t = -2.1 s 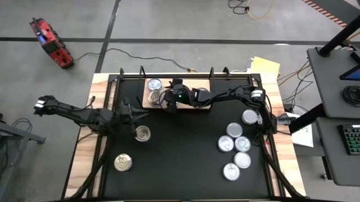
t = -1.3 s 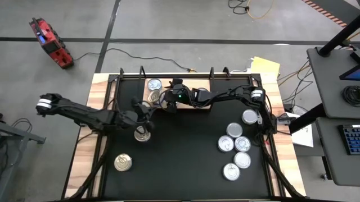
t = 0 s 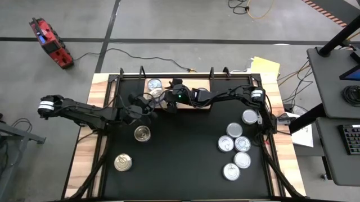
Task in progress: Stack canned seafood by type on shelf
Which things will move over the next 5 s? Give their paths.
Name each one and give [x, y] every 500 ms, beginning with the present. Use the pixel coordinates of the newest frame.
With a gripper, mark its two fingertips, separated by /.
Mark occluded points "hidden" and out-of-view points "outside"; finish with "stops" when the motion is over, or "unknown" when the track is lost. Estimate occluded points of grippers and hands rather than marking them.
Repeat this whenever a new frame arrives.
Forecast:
gold can: [165, 100] [162, 100] [161, 100] [161, 100] [160, 100] [160, 100] [160, 100] [159, 100] [158, 99] [156, 99] [155, 99]
left gripper: [150, 93]/[161, 99] [150, 93]/[161, 99] [150, 93]/[161, 99] [149, 93]/[161, 99] [149, 93]/[161, 99] [150, 93]/[161, 99] [150, 93]/[161, 99] [149, 93]/[161, 99] [151, 98]/[156, 100] stops

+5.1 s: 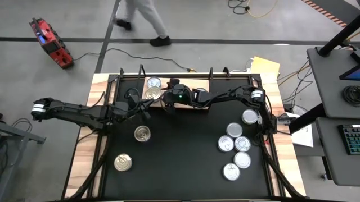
left gripper: [151, 99]/[154, 100] [152, 102]/[154, 104] [152, 105]/[155, 107] [153, 108]/[155, 110] [152, 113]/[153, 115] [150, 107]/[151, 109] [148, 102]/[150, 104] [148, 105]/[150, 107] [146, 117]/[148, 119] [149, 132]/[150, 135] [155, 139]/[155, 142]
right gripper: [160, 98]/[161, 100] [162, 97]/[163, 100] [164, 97]/[165, 100] [166, 97]/[166, 99] [190, 103]/[191, 105] [203, 112]/[203, 115] [204, 111]/[204, 114] [206, 107]/[207, 110] [210, 120]/[211, 125] [217, 135]/[222, 145] [217, 139]/[224, 151]

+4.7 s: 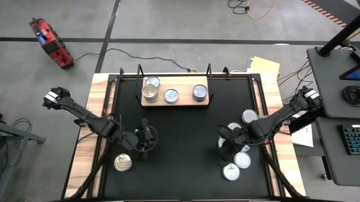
silver can with green label: [226, 144] [219, 145] [213, 146] [201, 148] [197, 148] stops
left gripper: [151, 137]/[151, 140] [157, 140]/[158, 143] [164, 142]/[164, 145] [167, 147]/[167, 150] [171, 150]/[171, 153] [185, 149]/[185, 153] [188, 150]/[188, 153] [188, 150]/[188, 154] [190, 148]/[190, 152] stops
right gripper: [220, 139]/[227, 150] [215, 139]/[221, 152] [210, 139]/[215, 153] [200, 140]/[204, 155] [198, 141]/[202, 156] [199, 141]/[203, 155] [201, 141]/[204, 155] stops

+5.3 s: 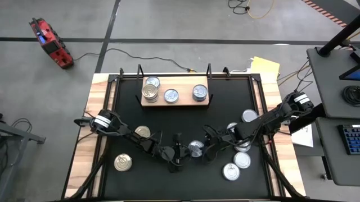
silver can with green label: [196, 149] [196, 149] [192, 147] [191, 146] [191, 146] [190, 146] [191, 146] [193, 142] [187, 122] [182, 90] [181, 73]
left gripper: [192, 149]/[192, 152] [191, 149]/[191, 152] [190, 150]/[190, 153] [190, 150]/[190, 153] [190, 150]/[190, 153] [189, 150]/[189, 153] [190, 150]/[190, 153] [182, 152]/[182, 154] [169, 144]/[169, 147] [161, 135]/[161, 137] [160, 131]/[160, 133]
right gripper: [202, 144]/[202, 155] [200, 144]/[199, 155] [197, 143]/[196, 154] [197, 142]/[195, 153] [196, 141]/[195, 153] [195, 141]/[193, 153] [194, 140]/[192, 152] [194, 136]/[193, 148] [188, 117]/[187, 128] [182, 84]/[184, 96] [180, 68]/[184, 79]

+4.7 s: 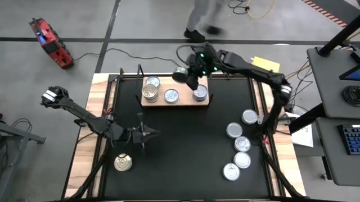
silver can with green label: [181, 75] [181, 72] [181, 76] [181, 79] [181, 81] [181, 82] [181, 83] [180, 83] [180, 83] [178, 83] [173, 83]
left gripper: [160, 131]/[160, 134] [160, 131]/[160, 133] [160, 131]/[160, 133] [160, 131]/[160, 134] [160, 131]/[160, 134] [160, 132]/[160, 134] [160, 132]/[160, 134] [160, 131]/[160, 133] [158, 127]/[158, 129] [156, 122]/[157, 124] [155, 120]/[156, 122]
right gripper: [181, 69]/[183, 81] [179, 67]/[185, 77] [178, 71]/[185, 80] [177, 74]/[185, 82] [177, 76]/[186, 83] [177, 77]/[186, 83] [178, 78]/[186, 82] [179, 81]/[185, 84] [181, 82]/[184, 84] [181, 82]/[184, 84] [178, 82]/[180, 85]

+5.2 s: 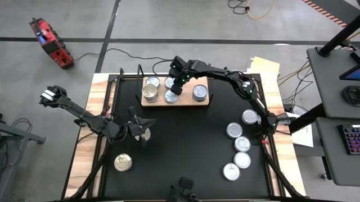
left gripper: [155, 120]/[156, 122] [155, 120]/[156, 122] [156, 122]/[156, 125] [157, 125]/[157, 127] [156, 128]/[156, 130] [152, 130]/[152, 133] [150, 132]/[150, 135] [153, 134]/[153, 138] [156, 137]/[156, 141] [157, 143]/[156, 148] [155, 147]/[152, 153]
right gripper: [176, 82]/[178, 85] [175, 82]/[178, 84] [181, 95]/[183, 97] [187, 108]/[188, 110] [191, 118]/[191, 121] [192, 124]/[192, 127] [196, 129]/[196, 132] [207, 128]/[208, 133] [217, 127]/[220, 135] [226, 126]/[229, 136] [228, 126]/[231, 136]

